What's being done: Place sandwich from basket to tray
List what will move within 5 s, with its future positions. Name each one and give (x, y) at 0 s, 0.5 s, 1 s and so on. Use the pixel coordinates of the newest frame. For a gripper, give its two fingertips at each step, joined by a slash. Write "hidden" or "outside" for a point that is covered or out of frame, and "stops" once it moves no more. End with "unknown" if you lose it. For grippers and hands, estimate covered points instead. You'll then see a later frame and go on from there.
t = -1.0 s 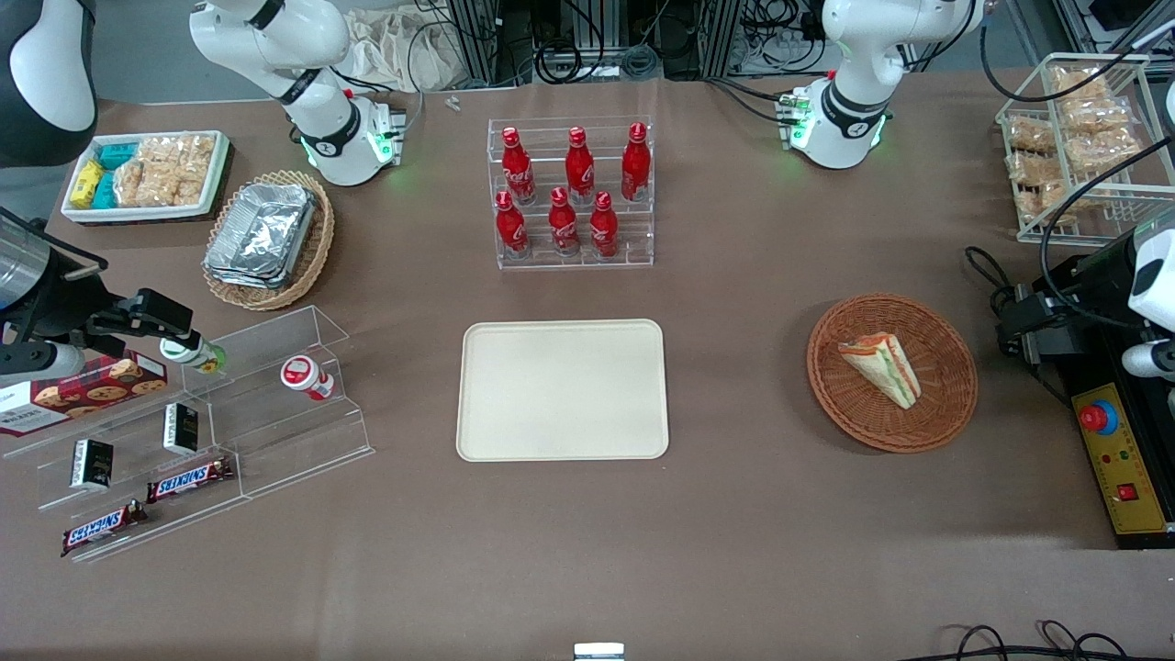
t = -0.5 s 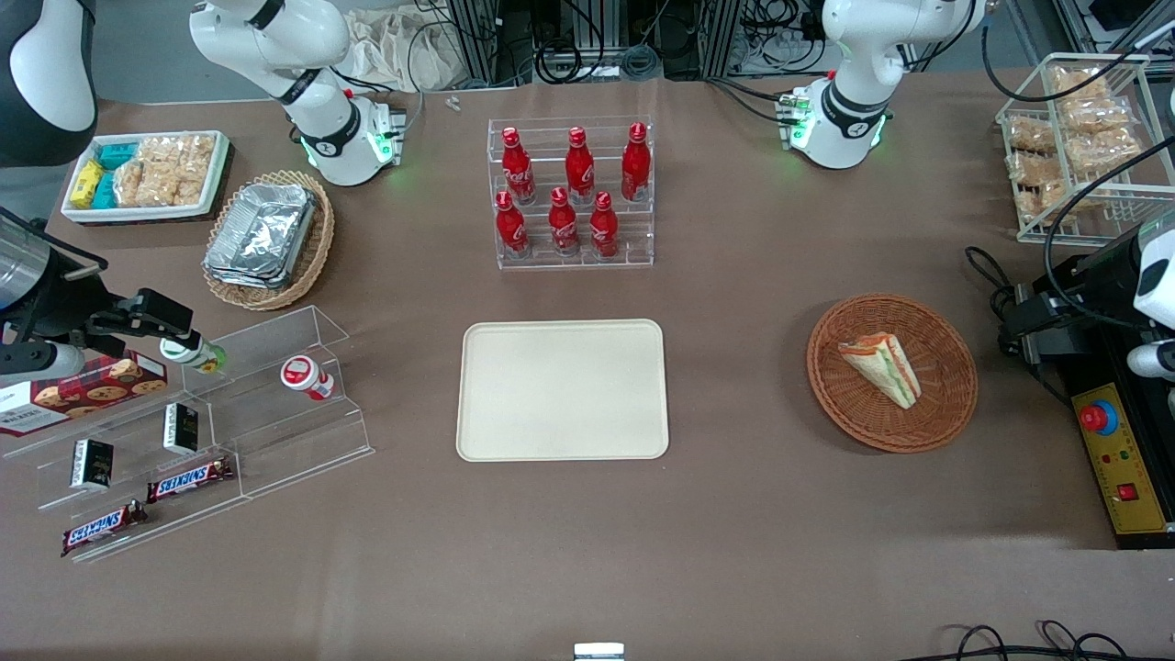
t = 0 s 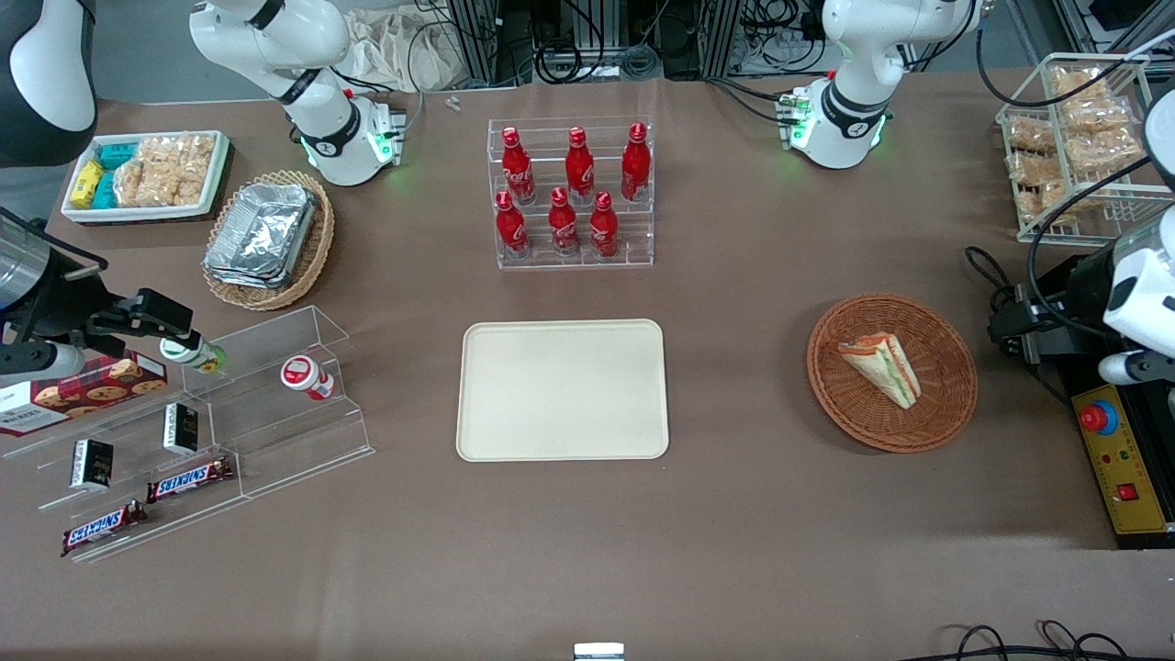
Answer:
wrapped triangular sandwich: (881, 367) (881, 367) (881, 367) (881, 367) (881, 367) (886, 363) (910, 340) (894, 327) (793, 330) (727, 346) (672, 367)
gripper: (992, 338)/(1058, 325) (950, 337)/(1009, 324) (907, 346)/(956, 328) (893, 374)/(931, 346) (874, 377)/(909, 348) (884, 372)/(895, 361) (929, 340)/(937, 332) (895, 327)/(902, 322) (784, 316)/(793, 313) (680, 322)/(687, 322) (635, 350)/(642, 351)

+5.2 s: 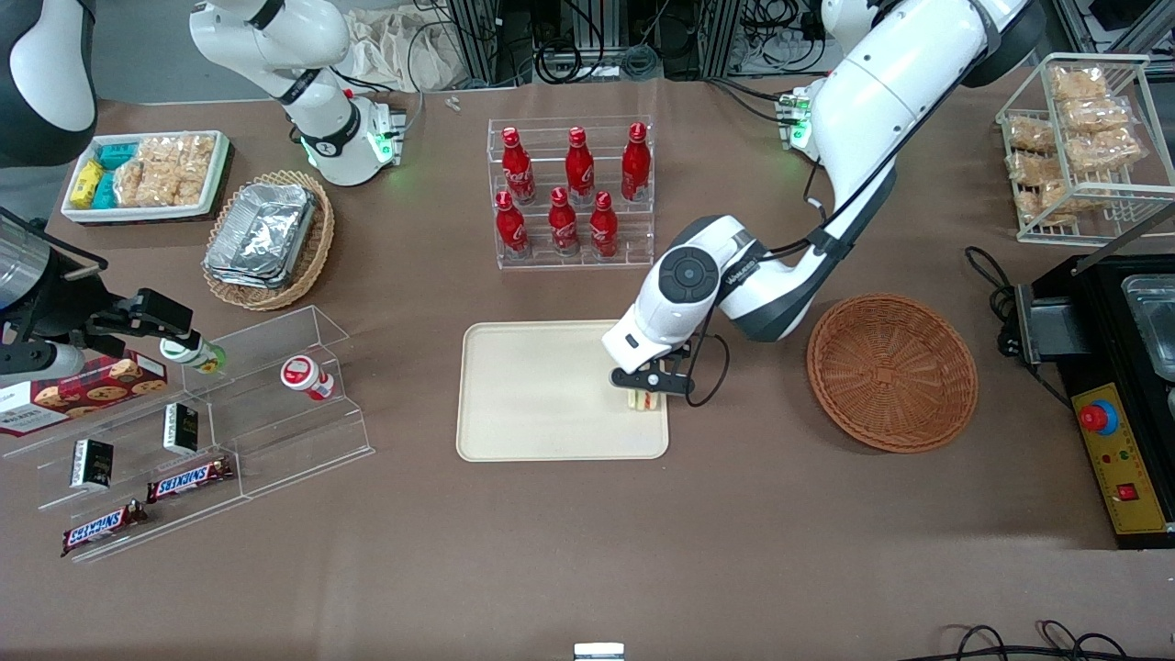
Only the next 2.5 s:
gripper: (638, 359)/(644, 360) (633, 367)/(665, 370) (687, 360)/(742, 361) (793, 332)/(857, 334) (887, 310)/(958, 305) (926, 306)/(998, 297)

